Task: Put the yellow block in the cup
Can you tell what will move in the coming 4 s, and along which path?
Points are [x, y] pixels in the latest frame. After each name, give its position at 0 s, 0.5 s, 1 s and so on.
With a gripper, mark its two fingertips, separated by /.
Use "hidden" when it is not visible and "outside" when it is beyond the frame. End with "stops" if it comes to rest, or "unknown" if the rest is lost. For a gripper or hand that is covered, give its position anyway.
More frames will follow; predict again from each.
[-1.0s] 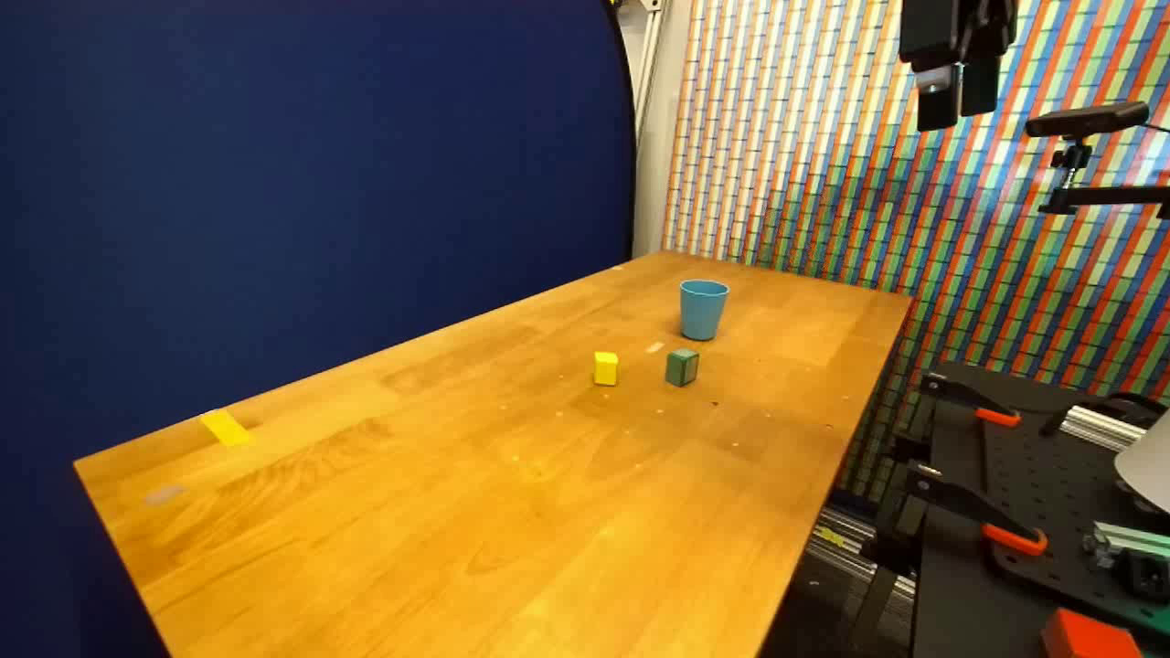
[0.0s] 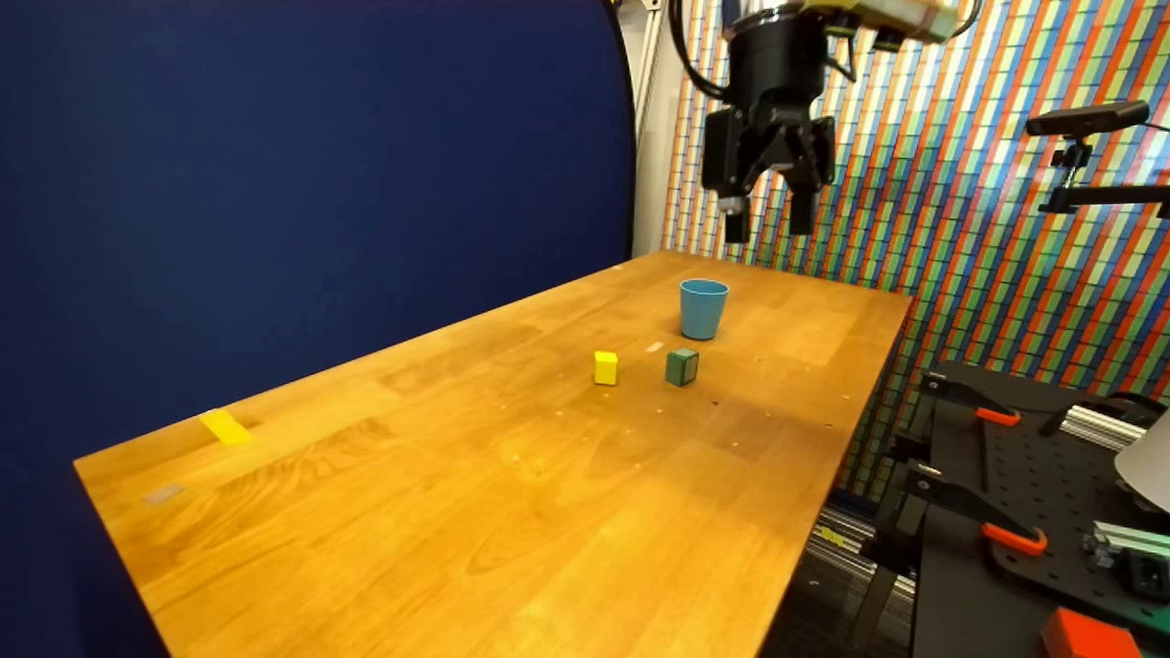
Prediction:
yellow block: [605, 367] [605, 367] [604, 368] [597, 369] [589, 371] [613, 332] [670, 279] [708, 266] [715, 260]
gripper: [800, 233]/[743, 242] [690, 302]/[624, 311] [627, 343]/[565, 353] [624, 362]/[565, 371] [602, 377]/[576, 378] [623, 339]/[600, 340] [690, 280]/[668, 280] [727, 275]/[706, 275] [731, 267]/[711, 267]

